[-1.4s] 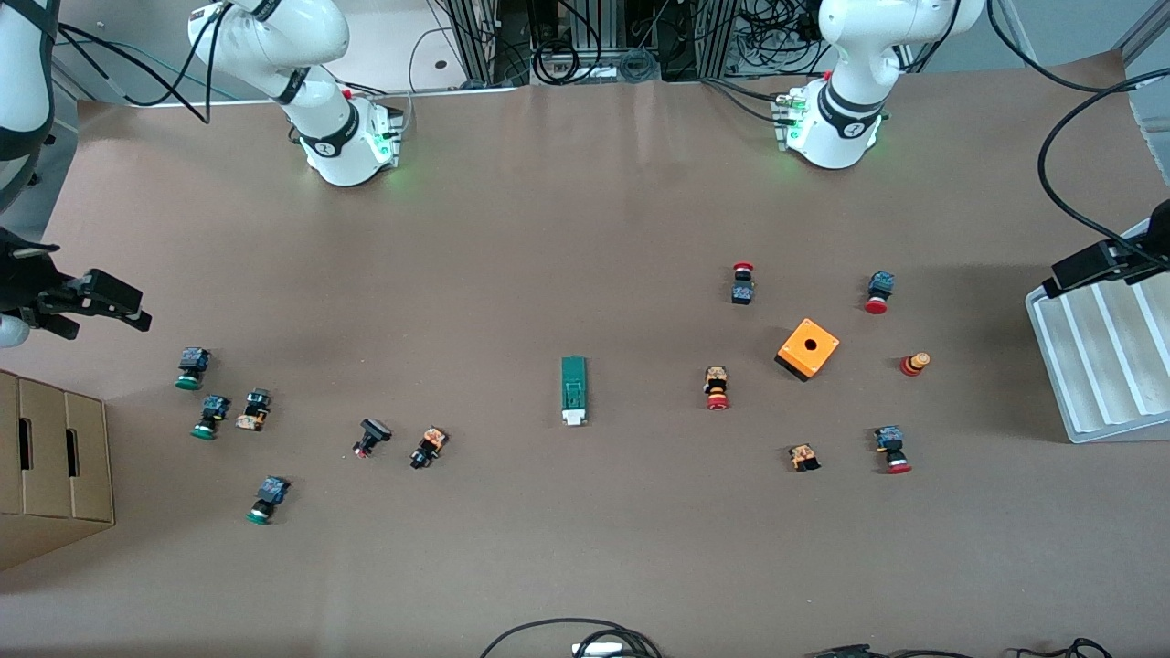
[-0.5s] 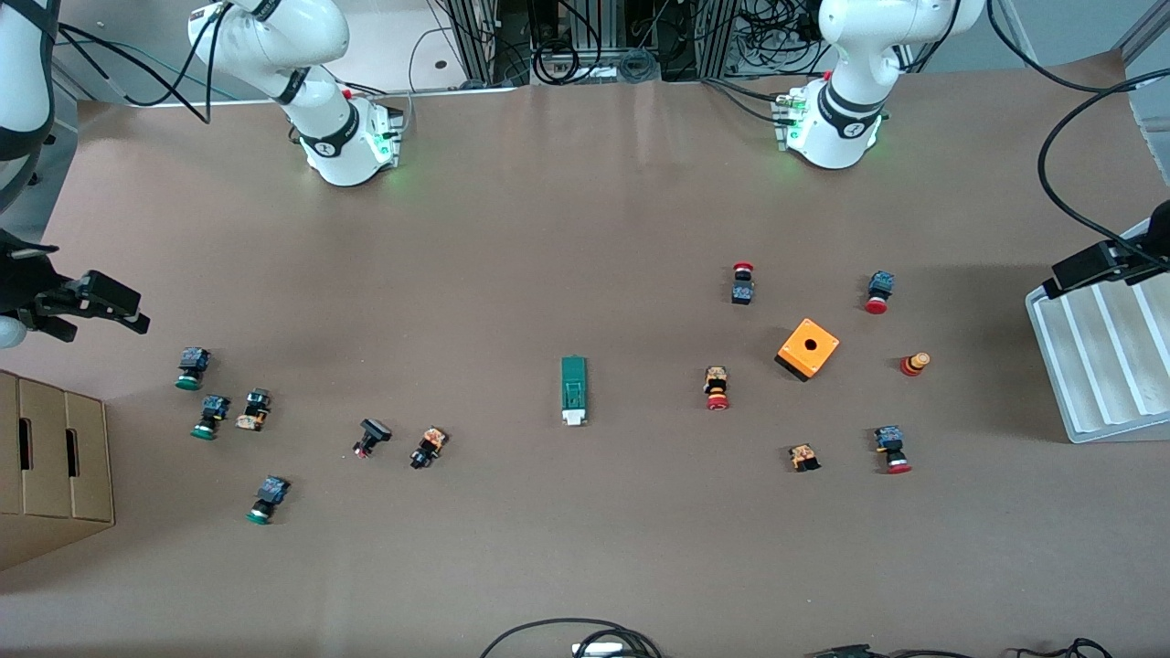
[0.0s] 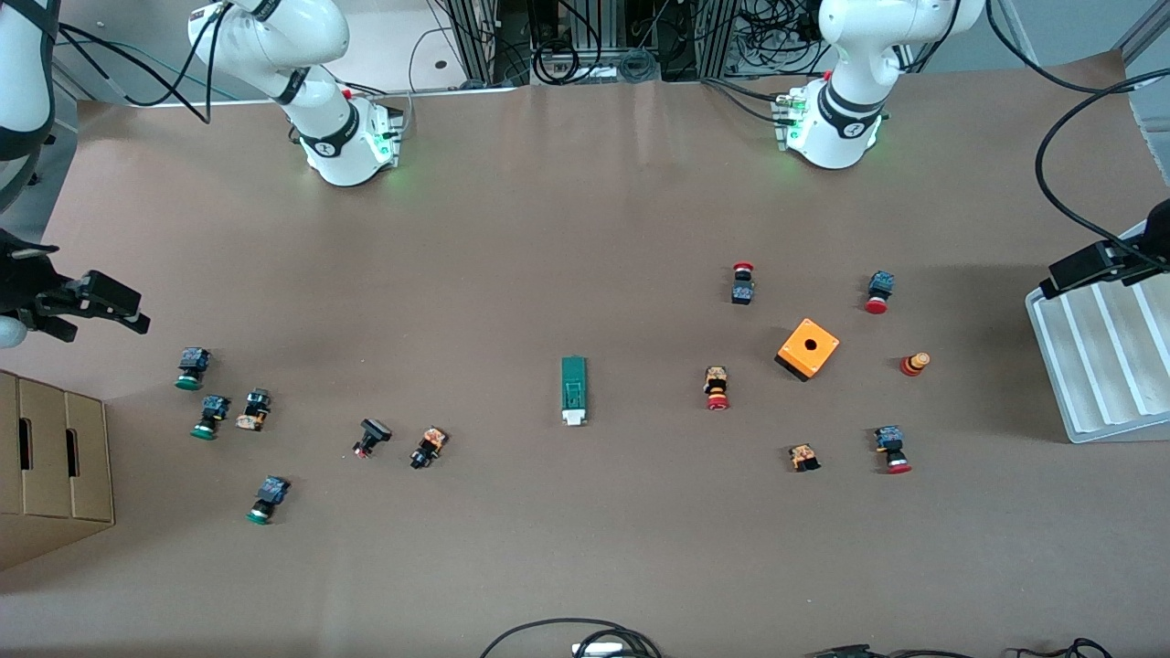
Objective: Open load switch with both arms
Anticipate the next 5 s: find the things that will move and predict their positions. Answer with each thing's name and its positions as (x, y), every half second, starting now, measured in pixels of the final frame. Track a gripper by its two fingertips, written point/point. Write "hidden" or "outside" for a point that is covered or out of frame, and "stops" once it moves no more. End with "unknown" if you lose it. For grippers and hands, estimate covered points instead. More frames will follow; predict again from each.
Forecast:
robot's left gripper: (1047, 291)/(1118, 278) (1004, 296)/(1076, 289) (970, 310)/(1038, 308) (898, 335)/(975, 343) (790, 344)/(869, 349) (718, 349)/(794, 350) (646, 345)/(716, 346) (610, 341)/(675, 335) (576, 337)/(635, 329) (556, 334)/(612, 325) (549, 344)/(601, 335)

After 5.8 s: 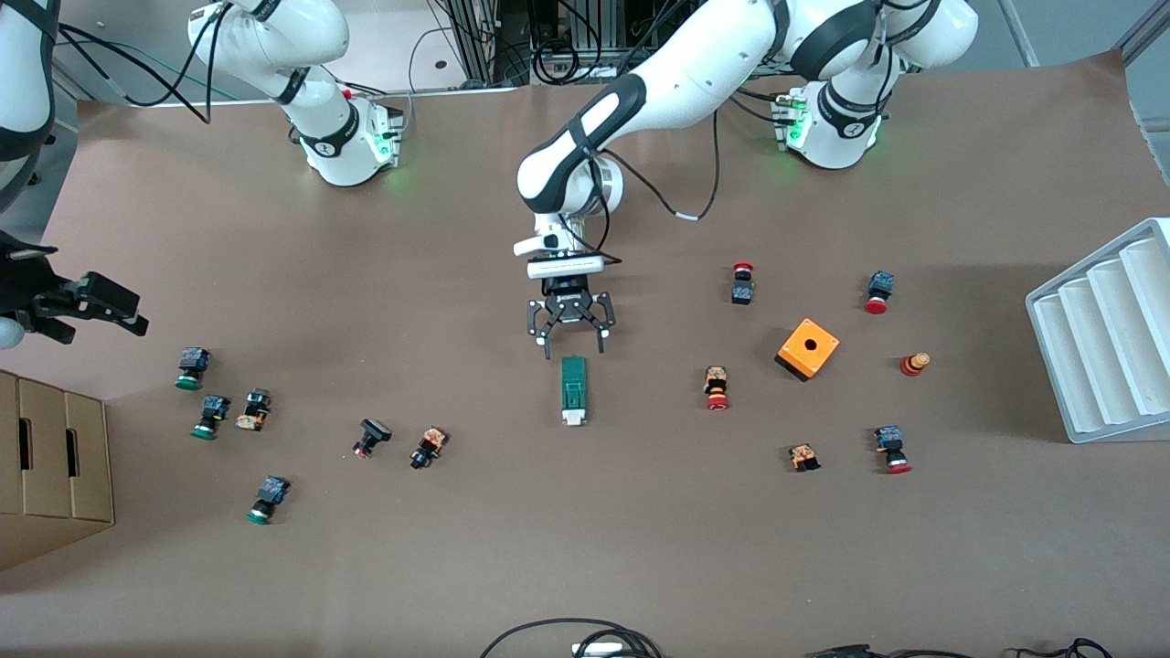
robot's right gripper: (77, 337)/(144, 330) (110, 359)/(175, 340) (200, 392)/(255, 370) (303, 393)/(358, 389) (404, 382)/(454, 403) (506, 378)/(541, 416) (557, 384)/(577, 429) (565, 394)/(577, 441) (552, 399)/(561, 447) stops

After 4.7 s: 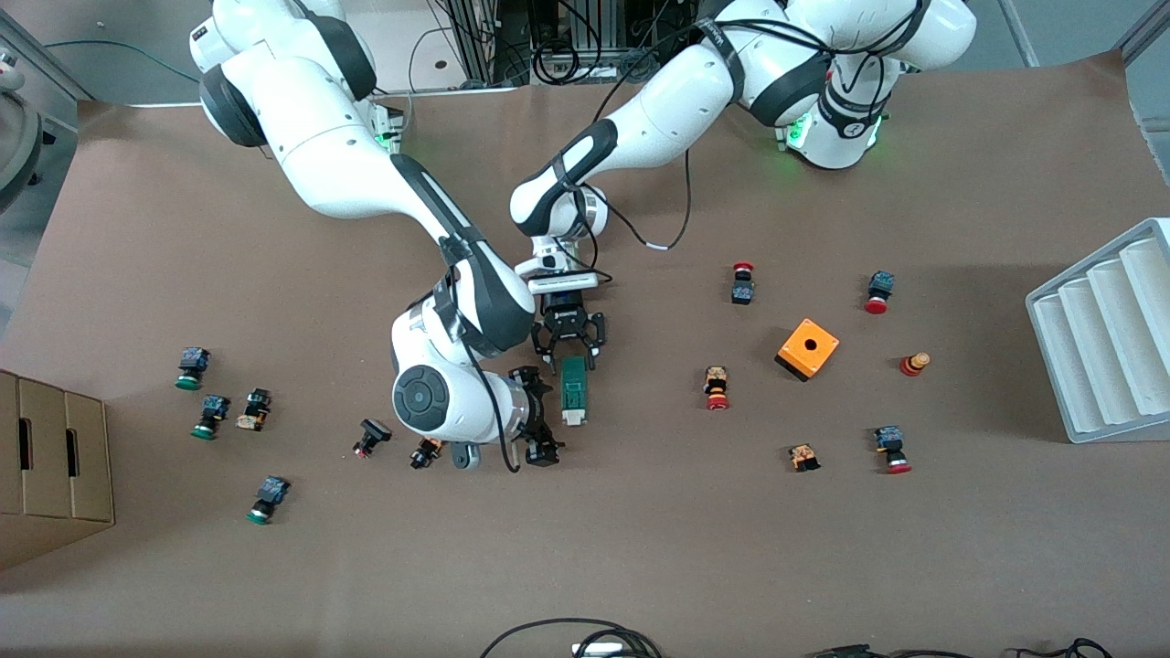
robot's right gripper: (550, 393)/(561, 445) (560, 394)/(563, 441) (568, 395)/(568, 439) (575, 391)/(573, 433) (579, 391)/(578, 429) (579, 394)/(578, 427) (580, 394)/(578, 427) (580, 396)/(579, 427) (581, 399)/(579, 427) stops

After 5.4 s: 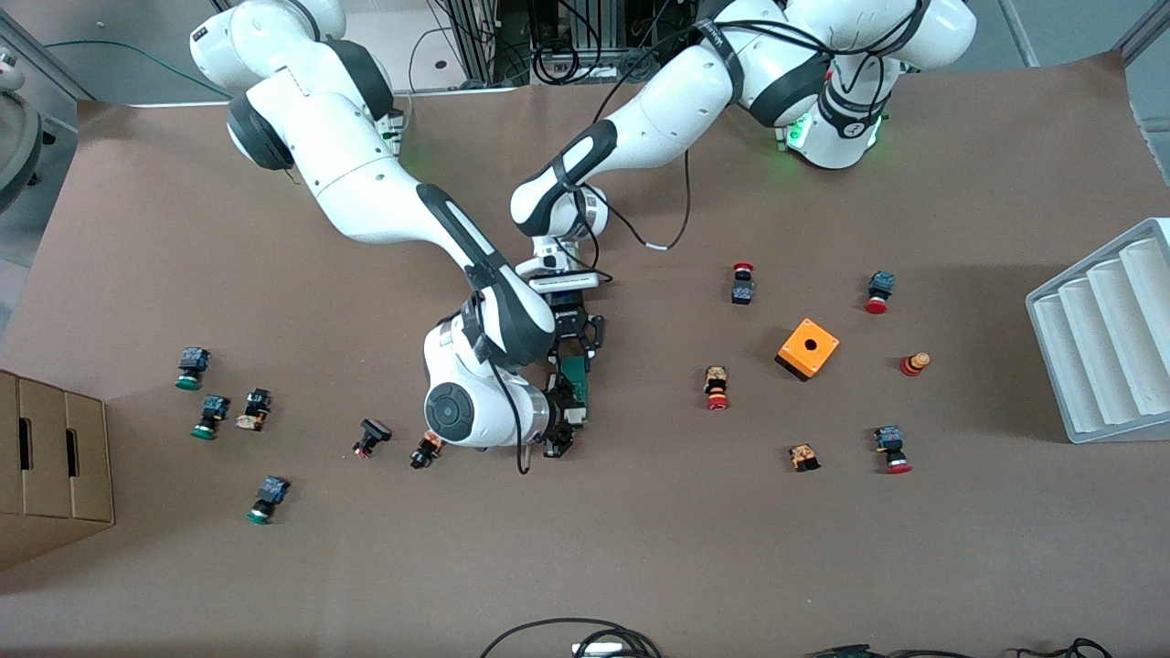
robot's right gripper: (580, 406)/(579, 426) (580, 406)/(579, 426) (579, 410)/(579, 425) (579, 413)/(579, 424) (579, 413)/(579, 424) (579, 412)/(578, 422) (577, 408)/(577, 417) (571, 391)/(571, 400) stops

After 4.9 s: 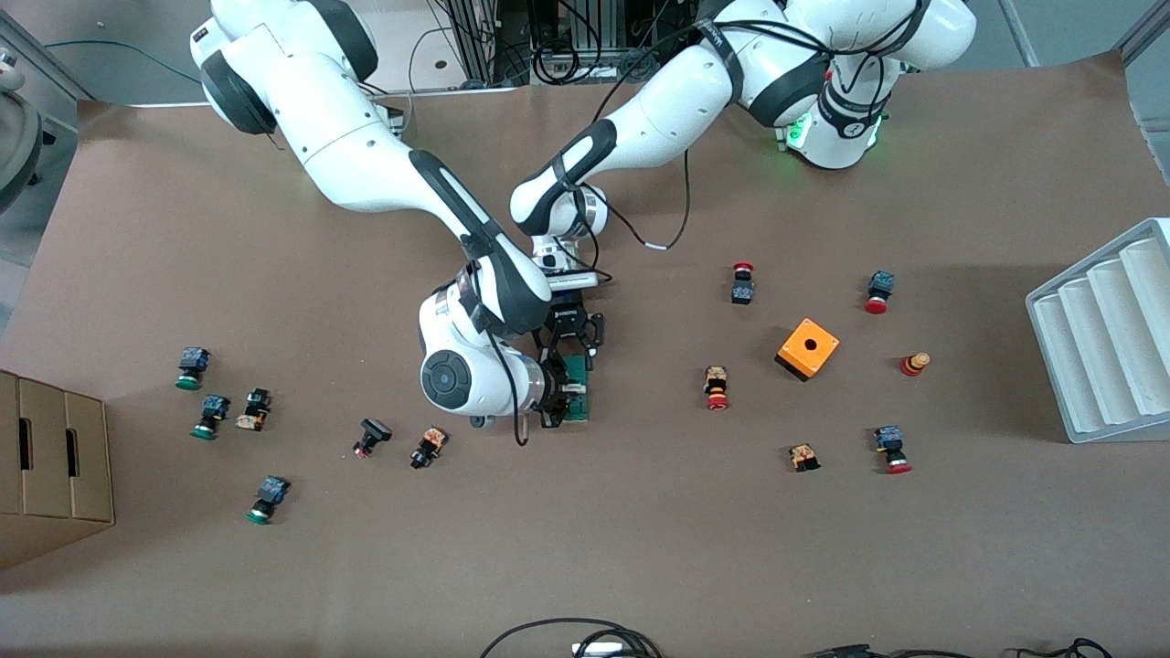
robot's right gripper: (573, 385)/(573, 394) (573, 384)/(573, 394) (573, 380)/(574, 392) (577, 376)/(578, 390) (578, 375)/(579, 384) (576, 372)/(577, 381) (576, 367)/(577, 376) (574, 367)/(575, 376) (571, 368)/(574, 389) (534, 380)/(549, 431) (420, 385)/(452, 429)

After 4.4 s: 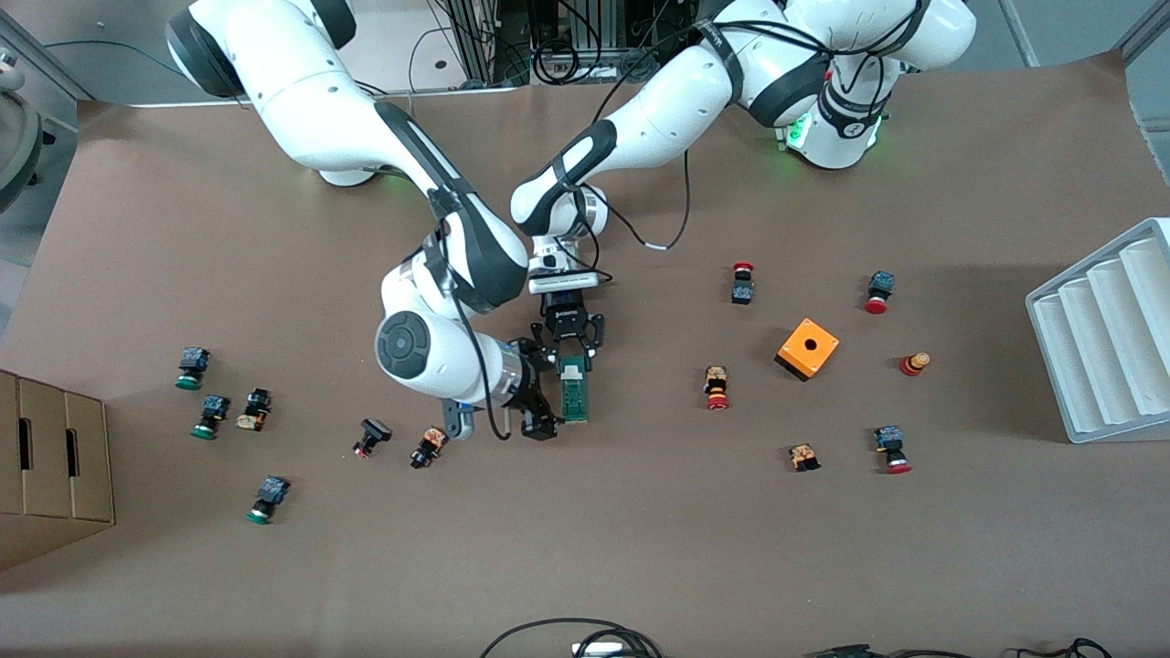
robot's left gripper: (561, 377)/(589, 373) (551, 374)/(596, 367) (552, 374)/(597, 366) (539, 367)/(586, 358) (522, 351)/(572, 341) (524, 338)/(576, 325) (532, 322)/(590, 310) (561, 319)/(626, 308) (604, 320)/(677, 310) (662, 340)/(740, 333) (779, 369)/(861, 363)
robot's right gripper: (551, 373)/(561, 422) (453, 387)/(480, 434) (297, 363)/(343, 389) (141, 321)/(201, 320) (112, 316)/(176, 306) (112, 318)/(176, 306) (99, 316)/(165, 305) stops

